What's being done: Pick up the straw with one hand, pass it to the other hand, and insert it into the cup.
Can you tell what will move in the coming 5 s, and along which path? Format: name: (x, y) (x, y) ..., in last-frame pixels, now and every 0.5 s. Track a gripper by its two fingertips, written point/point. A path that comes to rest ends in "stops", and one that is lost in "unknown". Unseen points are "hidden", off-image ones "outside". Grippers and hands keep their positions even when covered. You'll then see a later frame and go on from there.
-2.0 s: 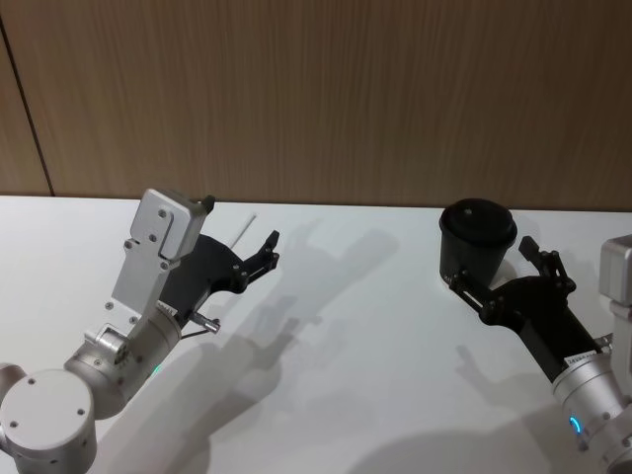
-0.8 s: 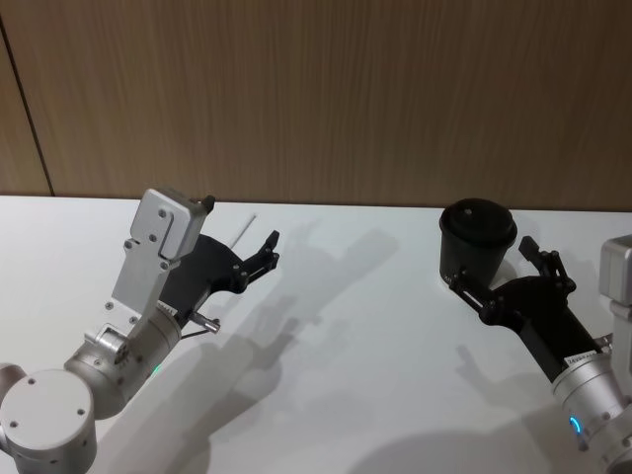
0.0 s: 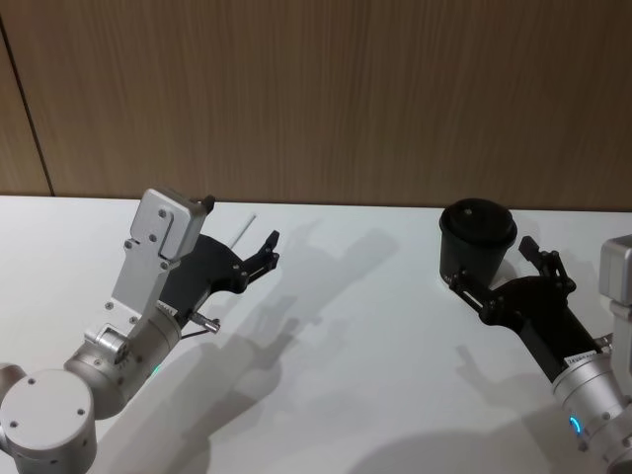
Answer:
robot's left gripper: (212, 199)/(274, 234) (205, 204)/(267, 237) (184, 228)/(247, 253) (153, 265)/(219, 283) (116, 291)/(184, 304) (105, 303)/(173, 315) (124, 287)/(189, 301) (140, 274)/(204, 287) (159, 268)/(220, 280) (173, 266)/(232, 277) (174, 268)/(233, 278)

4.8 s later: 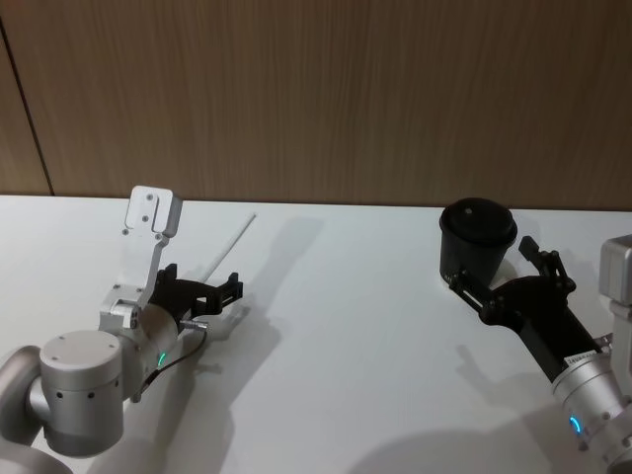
robot's left gripper: (173, 267)/(232, 278) (175, 266)/(233, 278) (175, 271)/(233, 282) (178, 276)/(233, 285) (183, 277)/(229, 285) (186, 278)/(227, 285) (190, 279)/(225, 285) (193, 280)/(222, 285) (196, 281)/(219, 285) (198, 282)/(216, 285) (200, 283)/(213, 285)

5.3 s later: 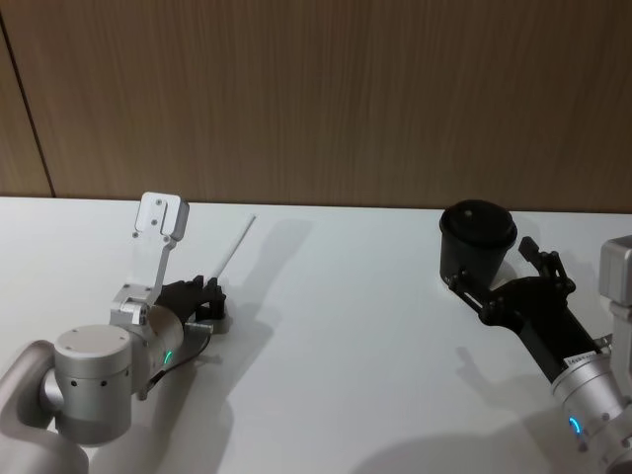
white straw: (220, 265) (219, 265) (219, 263) (221, 259) (230, 236) (252, 193) (283, 159) (308, 139) (323, 129) (327, 126) (330, 124)
robot's left gripper: (201, 283)/(211, 285) (203, 284)/(209, 285) (205, 284)/(207, 285) (205, 284)/(207, 284) (212, 259)/(214, 260) (229, 215)/(231, 216) (255, 190)/(257, 191) (274, 174)/(276, 176) (287, 167)/(289, 168) (291, 164)/(293, 166) (292, 164)/(294, 165)
robot's right gripper: (456, 257)/(524, 241) (456, 257)/(524, 241) (456, 257)/(524, 241) (456, 257)/(524, 241) (456, 257)/(524, 241) (456, 257)/(524, 241) (456, 257)/(524, 241) (456, 257)/(524, 241) (456, 257)/(524, 241) (455, 250)/(522, 234) (441, 185)/(507, 172)

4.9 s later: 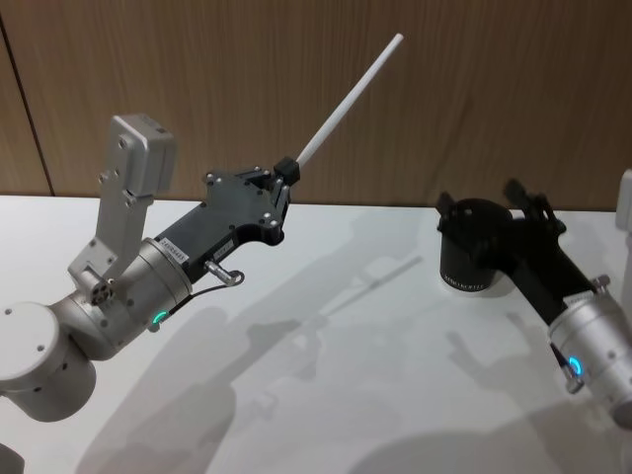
robot's right gripper: (443, 200)/(510, 185) (438, 137)/(497, 133) (431, 101)/(475, 114) (410, 80)/(448, 100) (384, 71)/(420, 94) (351, 67)/(387, 90) (331, 63)/(368, 86) (327, 62)/(364, 84) (334, 66)/(354, 78) (345, 73)/(349, 75) (348, 74)/(349, 75)

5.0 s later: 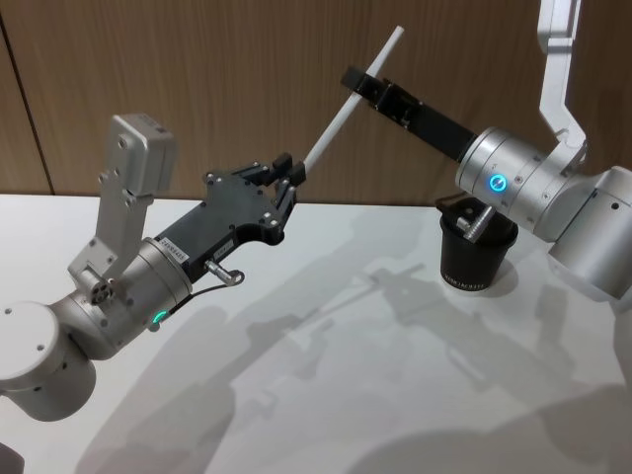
white straw: (338, 121) (335, 122) (335, 120) (348, 116) (386, 93) (442, 85) (464, 95) (468, 102) (472, 108) (475, 113) (476, 118)
robot's left gripper: (291, 160)/(299, 166) (282, 149)/(316, 173) (269, 141)/(327, 182) stops
robot's right gripper: (348, 74)/(349, 75) (344, 75)/(346, 76) (336, 73)/(338, 74) (342, 68)/(344, 68) (373, 54)/(376, 53) (433, 46)/(436, 45) (457, 55)/(460, 55) (468, 61)/(471, 60) (469, 65)/(471, 64) (469, 71)/(472, 70) (472, 76)/(475, 75)

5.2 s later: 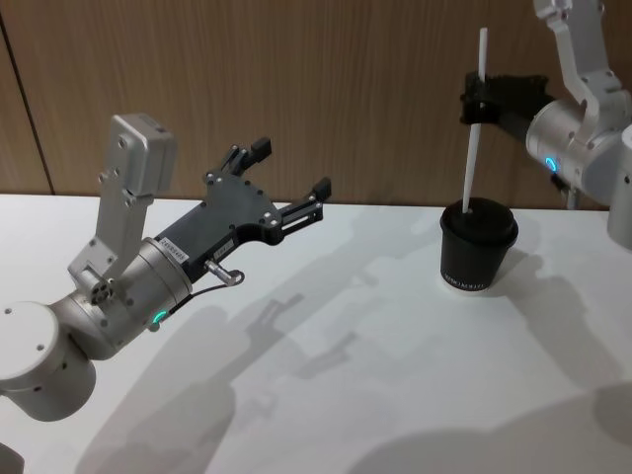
white straw: (476, 120) (474, 122) (476, 121) (477, 113) (477, 118) (475, 125) (465, 167) (459, 196) stops
robot's left gripper: (269, 141)/(327, 182) (269, 141)/(327, 182) (269, 141)/(327, 182) (269, 141)/(327, 182) (269, 141)/(327, 182) (269, 141)/(327, 182) (269, 141)/(327, 182) (269, 141)/(327, 182) (270, 141)/(328, 182) (283, 127)/(342, 168) (278, 104)/(338, 139)
robot's right gripper: (471, 78)/(473, 78) (470, 81)/(472, 80) (471, 79)/(474, 79) (472, 70)/(475, 69) (473, 76)/(475, 75) (469, 84)/(471, 84) (460, 90)/(473, 86) (444, 95)/(486, 82) (427, 102)/(490, 82) (396, 121)/(458, 97) (401, 129)/(465, 105)

